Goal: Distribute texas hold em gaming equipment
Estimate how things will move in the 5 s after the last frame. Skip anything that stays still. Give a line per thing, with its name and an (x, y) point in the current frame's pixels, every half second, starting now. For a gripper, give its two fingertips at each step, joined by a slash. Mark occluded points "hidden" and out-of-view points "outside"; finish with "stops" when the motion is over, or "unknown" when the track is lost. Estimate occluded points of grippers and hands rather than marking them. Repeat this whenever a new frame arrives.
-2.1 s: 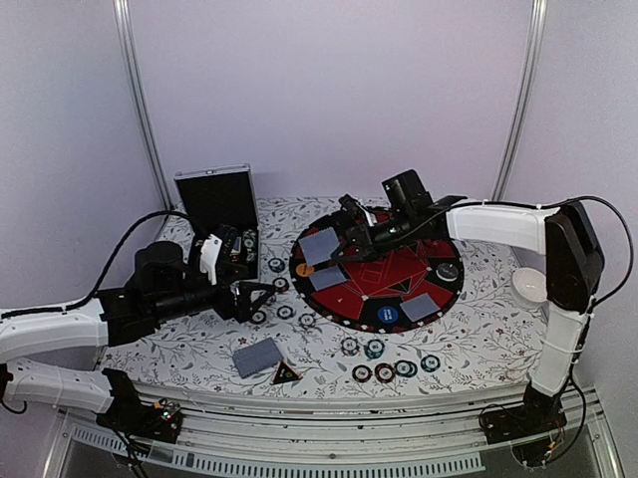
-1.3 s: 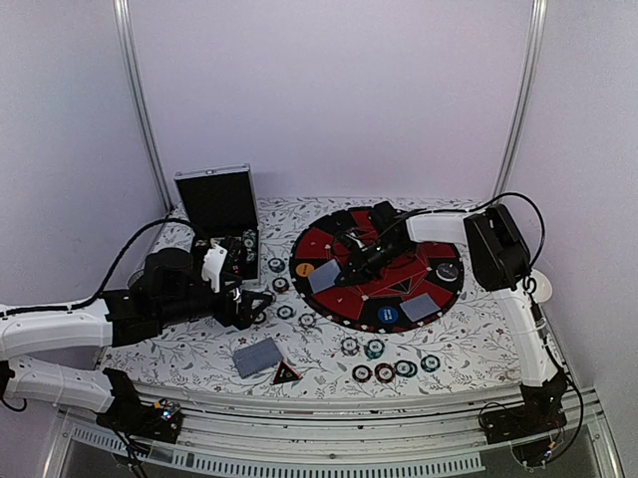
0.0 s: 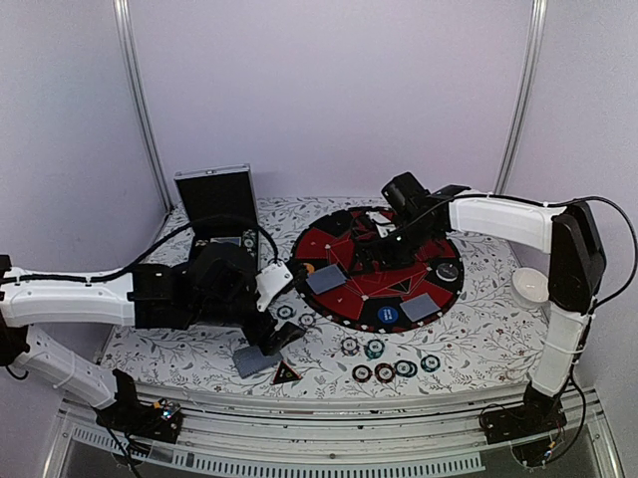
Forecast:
deck of blue-backed cards: (257, 357) (257, 357) (258, 357) (260, 354) (261, 351) (268, 331) (276, 309) (277, 308) (278, 309) (281, 313) (282, 316)
blue-backed playing card: hidden hidden hidden hidden hidden hidden (279, 306) (280, 306) (282, 307) (289, 312) (291, 313)
robot's left gripper: (279, 297)/(303, 334) (238, 324)/(250, 362) (247, 343)/(253, 378) (250, 349)/(256, 378) (251, 347)/(255, 367) (264, 325)/(270, 345) (271, 312)/(277, 331) (272, 311)/(277, 331) (272, 311)/(278, 331) (272, 316)/(277, 336) (272, 317)/(277, 337)
robot's right gripper: (351, 272)/(381, 268) (365, 269)/(394, 261) (365, 274)/(394, 266) (364, 273)/(393, 265) (366, 263)/(393, 257) (324, 295)/(344, 291) (288, 314)/(306, 311) (290, 308)/(311, 304) (293, 309)/(311, 304) (297, 304)/(308, 300) (305, 306)/(305, 305)

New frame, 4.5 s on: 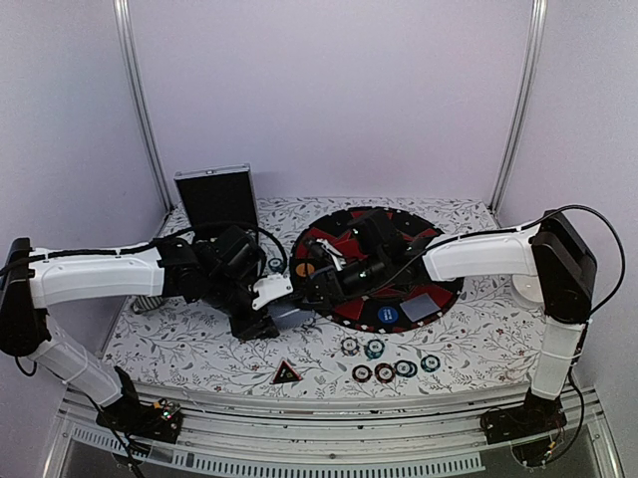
blue-backed playing card: (289, 313) (292, 313) (294, 314) (353, 270) (419, 282) (421, 304) (418, 308) stops
robot's right gripper: (298, 304)/(309, 300) (305, 306)/(305, 305) (308, 301)/(309, 301) (352, 265)/(352, 265) (438, 276)/(438, 276) (430, 301)/(431, 301) (432, 300)/(433, 300) (429, 296)/(433, 296) (432, 272)/(458, 265) (300, 268)/(321, 256) (282, 296)/(301, 286)

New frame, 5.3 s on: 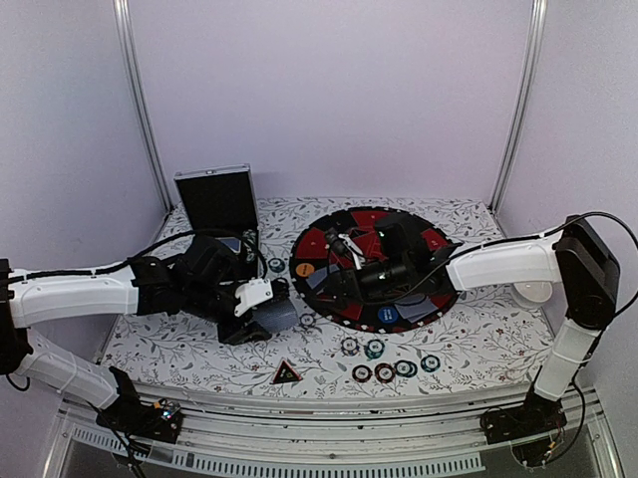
hearts number card: (274, 315) (274, 313) (275, 312) (276, 312) (278, 311) (282, 308) (292, 296) (338, 242) (369, 245) (360, 260) (364, 273)
robot's right gripper: (306, 301)/(323, 293) (285, 306)/(304, 297) (283, 309)/(305, 297) (286, 308)/(306, 295) (291, 305)/(296, 301) (295, 301)/(296, 301) (300, 290)/(300, 289) (358, 231)/(359, 230) (375, 243)/(376, 242) (366, 256)/(366, 255) (374, 285)/(374, 284)

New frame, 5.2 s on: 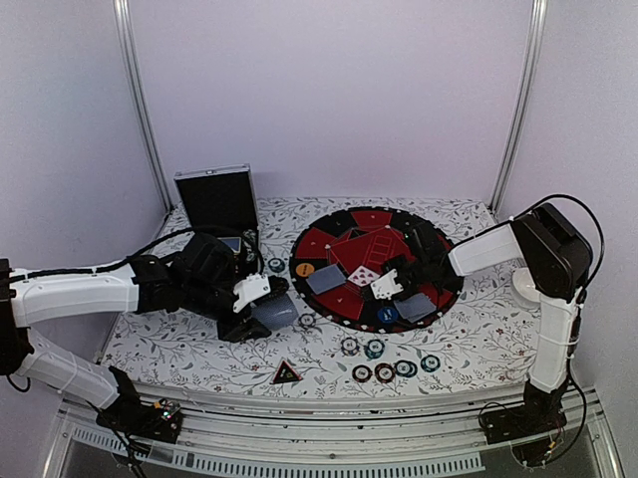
robot's right gripper: (375, 286)/(375, 284) (384, 288)/(379, 278) (382, 259)/(379, 235) (365, 238)/(378, 235) (367, 261)/(372, 261) (361, 266)/(362, 266) (358, 269)/(359, 269) (343, 220)/(361, 217) (291, 287)/(307, 274) (279, 304)/(296, 293) (279, 303)/(299, 291)

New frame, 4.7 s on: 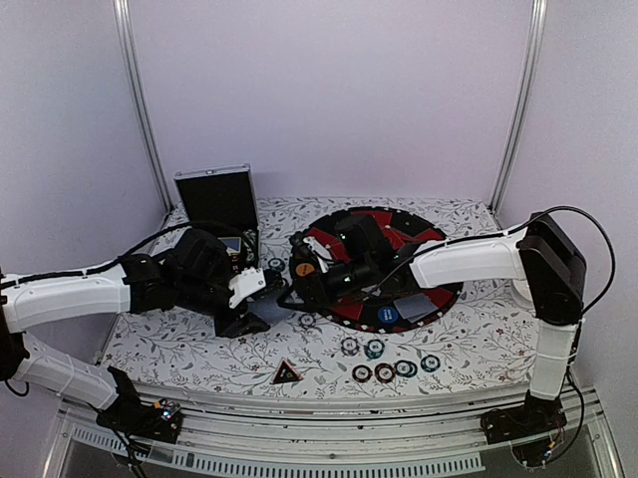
robot's right gripper: (278, 305)/(296, 294) (282, 302)/(302, 289) (286, 301)/(305, 288) (269, 295)/(288, 282) (276, 303)/(297, 290) (280, 301)/(300, 288) (285, 301)/(306, 288) (288, 298)/(305, 286) (290, 291)/(295, 288) (293, 290)/(294, 289) (291, 290)/(298, 285)

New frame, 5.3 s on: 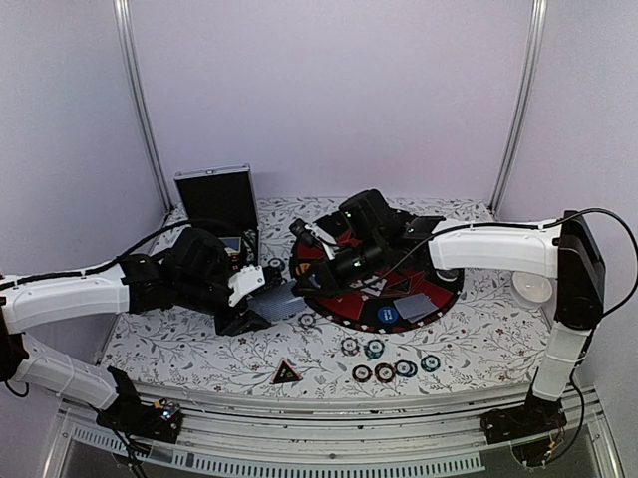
picture playing card: (280, 301) (297, 275) (348, 232) (369, 231) (369, 256) (373, 266) stops
robot's right gripper: (294, 292)/(295, 292) (311, 267)/(312, 267) (382, 207)/(383, 207) (367, 235)/(367, 234) (377, 270)/(377, 269) (383, 275)/(383, 274) (393, 277)/(387, 267) (390, 237)/(391, 210) (379, 232)/(384, 232) (375, 252)/(375, 252) (364, 257)/(365, 257)

